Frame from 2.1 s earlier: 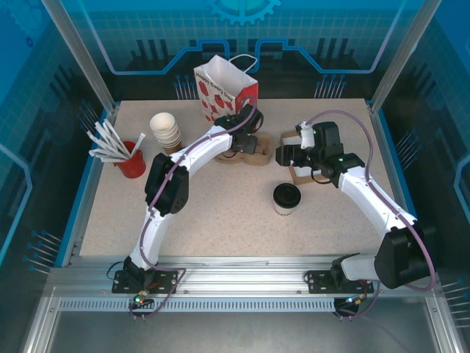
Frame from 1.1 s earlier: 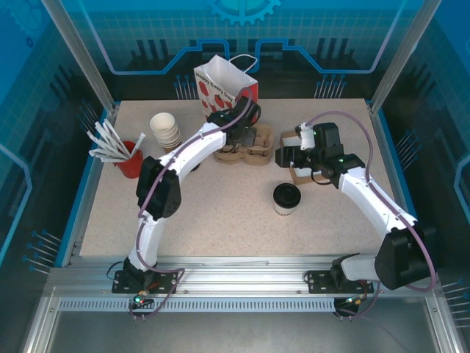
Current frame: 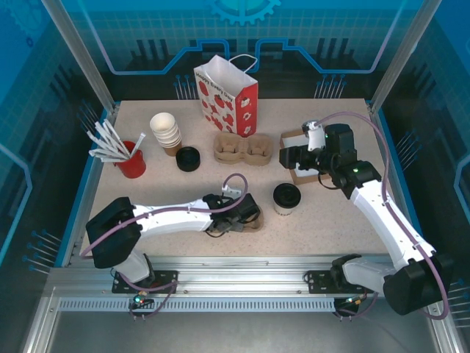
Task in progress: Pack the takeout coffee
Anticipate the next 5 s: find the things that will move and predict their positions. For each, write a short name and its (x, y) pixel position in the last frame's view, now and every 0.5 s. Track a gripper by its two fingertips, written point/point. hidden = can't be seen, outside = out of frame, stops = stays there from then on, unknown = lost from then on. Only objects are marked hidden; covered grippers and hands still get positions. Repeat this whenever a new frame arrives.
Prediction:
red and white paper bag: (228, 96) (228, 96) (228, 96) (228, 96) (228, 95) (227, 95) (228, 93) (231, 78) (227, 76) (217, 135) (216, 166)
robot's left gripper: (224, 217)/(237, 219) (225, 221)/(242, 223) (200, 151)/(218, 147) (220, 99)/(237, 94) (214, 90)/(230, 83) (217, 90)/(224, 86) (219, 86)/(220, 86) (213, 71)/(214, 70) (199, 57)/(200, 57) (186, 129)/(186, 129) (195, 148)/(195, 148)
robot's right gripper: (281, 152)/(299, 149) (280, 153)/(299, 150) (266, 149)/(285, 143) (262, 143)/(281, 138) (262, 149)/(281, 143) (262, 150)/(281, 144) (261, 151)/(280, 145) (263, 152)/(282, 146) (281, 146)/(303, 137) (292, 163)/(314, 153) (287, 168)/(307, 159)

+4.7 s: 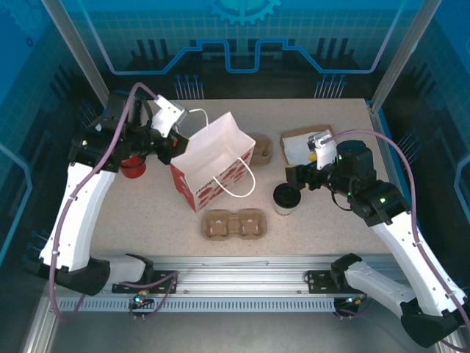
red and white paper bag: (213, 161) (218, 169) (220, 171) (220, 169) stops
robot's left gripper: (188, 141)/(188, 142) (199, 150)/(200, 150) (206, 140)/(206, 141) (200, 131)/(207, 136) (180, 132)/(194, 138) (215, 216)/(221, 231) (226, 226)/(229, 241) (228, 220)/(230, 234) (231, 219)/(231, 232) (235, 218)/(236, 229) (235, 220)/(235, 231)
robot's right gripper: (288, 167)/(309, 157) (286, 170)/(306, 160) (284, 168)/(304, 159) (282, 169)/(302, 160) (273, 174)/(293, 164) (264, 196)/(281, 181) (267, 208)/(285, 192) (271, 203)/(291, 188) (278, 196)/(298, 184) stops

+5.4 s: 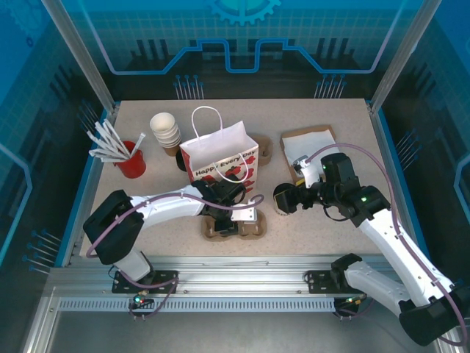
brown pulp cup carrier: (234, 224) (234, 224) (237, 225) (251, 208) (241, 162) (221, 124) (217, 120) (219, 124) (220, 128) (220, 134) (219, 140)
robot's left gripper: (235, 220)/(235, 231) (235, 222)/(235, 229) (236, 224)/(237, 231) (253, 212)/(253, 219) (245, 151)/(247, 158) (214, 117)/(218, 122) (214, 119)/(218, 124) (217, 123)/(220, 127) (219, 126)/(222, 131) (219, 131)/(222, 136) (217, 138)/(220, 142)
robot's right gripper: (277, 197)/(297, 185) (277, 197)/(297, 185) (280, 193)/(301, 183) (293, 164)/(318, 157) (289, 159)/(313, 152) (257, 138)/(276, 132) (243, 135)/(251, 132) (245, 134)/(248, 133) stops

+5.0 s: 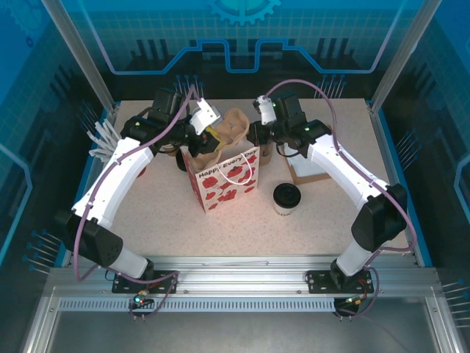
brown pulp cup carrier: (219, 140) (216, 145) (215, 148) (215, 150) (214, 152) (214, 152) (214, 152) (213, 152) (212, 153) stops
robot's left gripper: (217, 138)/(220, 142) (213, 143)/(216, 147) (213, 146)/(217, 151) (214, 149)/(217, 154) (214, 153)/(217, 157) (213, 152)/(216, 157) (213, 152)/(215, 156) (211, 152)/(214, 156) stops
robot's right gripper: (247, 132)/(249, 132) (248, 132)/(250, 132) (248, 132)/(251, 131) (250, 131)/(255, 130) (252, 128)/(258, 126) (250, 134)/(258, 131) (249, 142)/(257, 139) stops

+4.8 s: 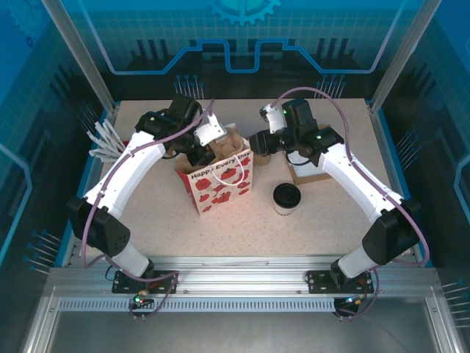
brown pulp cup carrier: (211, 154) (209, 156) (210, 159) (212, 166) (214, 171) hidden hidden hidden hidden hidden hidden
robot's left gripper: (209, 153)/(212, 158) (207, 155)/(210, 160) (209, 160)/(212, 164) (213, 167)/(216, 171) (215, 173)/(219, 178) (221, 182)/(225, 188) (223, 191)/(228, 198) (222, 189)/(230, 199) (221, 181)/(232, 194) (222, 164)/(234, 178) (220, 145)/(234, 159)
robot's right gripper: (250, 142)/(258, 140) (251, 142)/(258, 140) (245, 136)/(256, 133) (254, 140)/(265, 136) (257, 143)/(269, 139) (259, 145)/(271, 141) stops

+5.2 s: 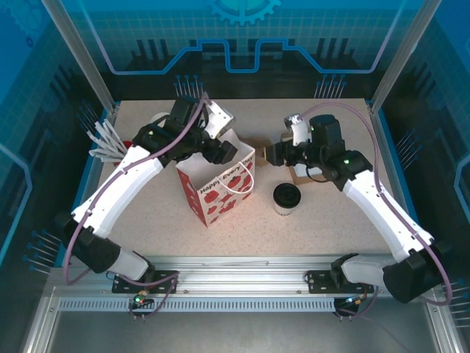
coffee cup with black lid: (286, 199) (286, 199) (286, 199) (282, 202) (275, 207) (269, 213) (266, 215) stops
robot's left gripper: (219, 136)/(234, 150) (220, 134)/(234, 143) (230, 142)/(243, 151) (238, 148)/(251, 158) (260, 165)/(272, 181) (278, 196)/(286, 217) (272, 200)/(280, 221) (264, 199)/(273, 220) (263, 200)/(271, 220) (264, 202)/(272, 222) (263, 204)/(270, 224)
robot's right gripper: (266, 150)/(280, 145) (291, 186)/(307, 186) (288, 189)/(301, 190) (286, 192)/(295, 193) (269, 206)/(278, 205) (297, 172)/(310, 176) (311, 169)/(326, 175) stops

